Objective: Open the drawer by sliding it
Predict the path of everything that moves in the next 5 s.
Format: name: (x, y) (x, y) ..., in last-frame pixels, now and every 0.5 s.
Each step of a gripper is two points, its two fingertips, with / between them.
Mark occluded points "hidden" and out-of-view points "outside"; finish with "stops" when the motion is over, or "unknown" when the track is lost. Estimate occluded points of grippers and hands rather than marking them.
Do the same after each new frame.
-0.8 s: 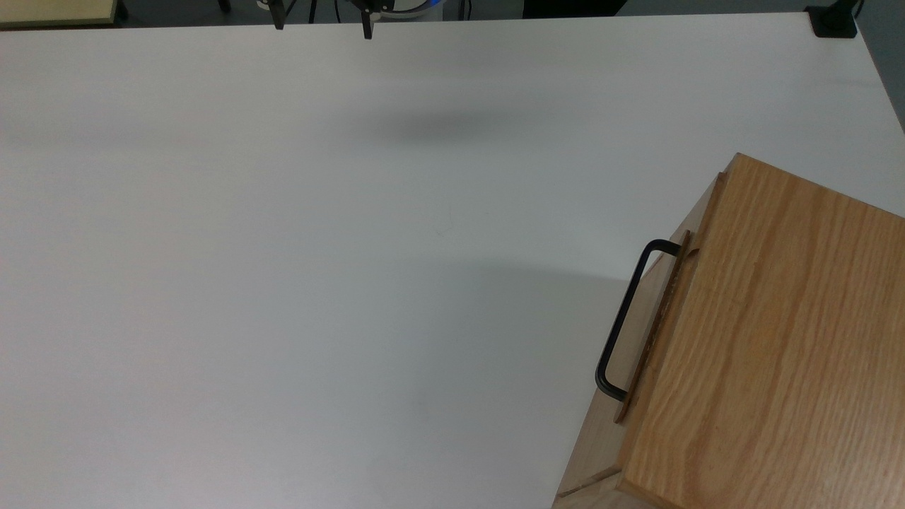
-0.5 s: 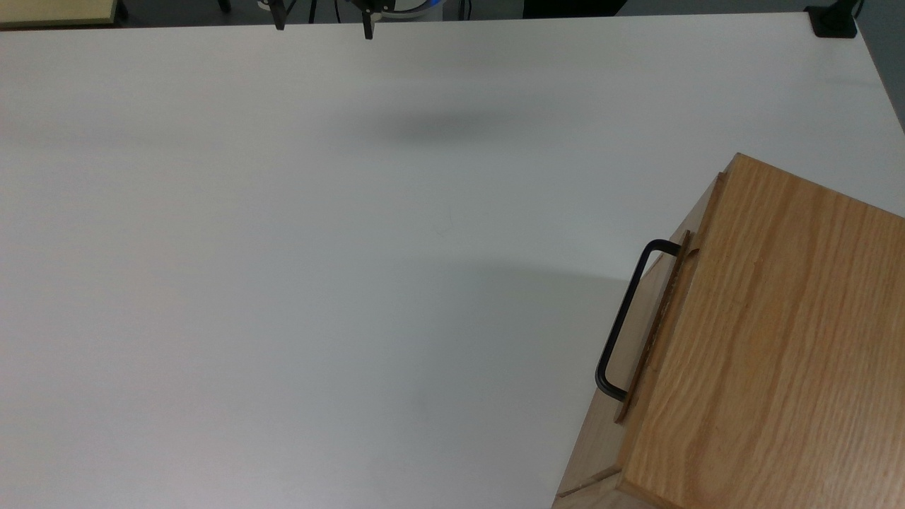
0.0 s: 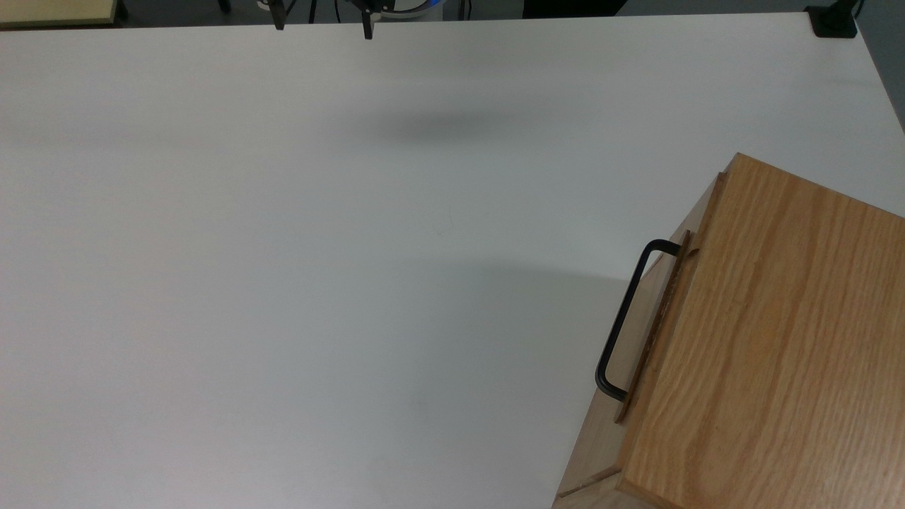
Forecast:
gripper: (286, 26)/(366, 35) (263, 31)/(341, 43) (273, 105)/(348, 125) (354, 171)/(420, 197) (447, 221)/(507, 247) (537, 259)/(598, 277) (587, 287)/(634, 298) (600, 294)/(641, 302) (581, 299)/(618, 309) (601, 296)/(638, 305) (626, 303)/(642, 306)

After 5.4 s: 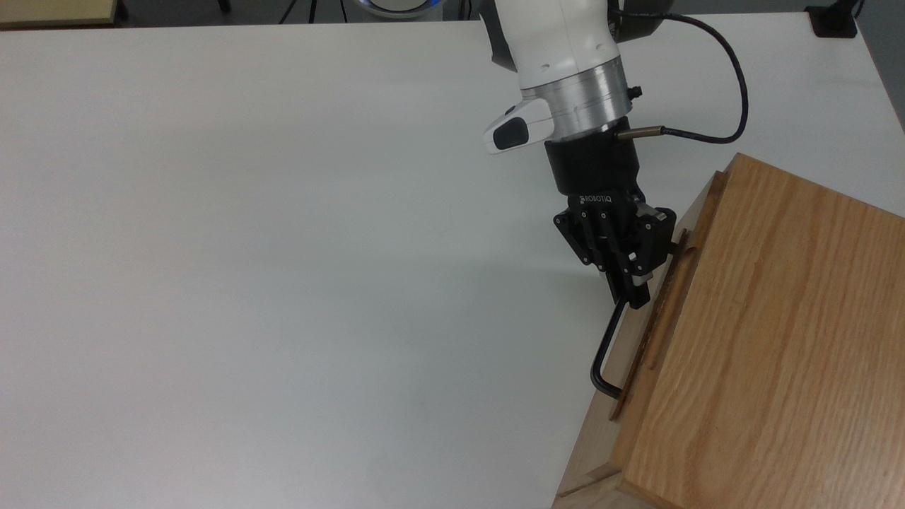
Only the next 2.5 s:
wooden drawer with black handle: (751, 372) (700, 353) (629, 327) (570, 304) stops
gripper: (627, 304)/(640, 306) (580, 286)/(593, 289) (508, 266)/(519, 270) (422, 264)/(443, 276) (381, 223)/(414, 243) (308, 131)/(366, 152)

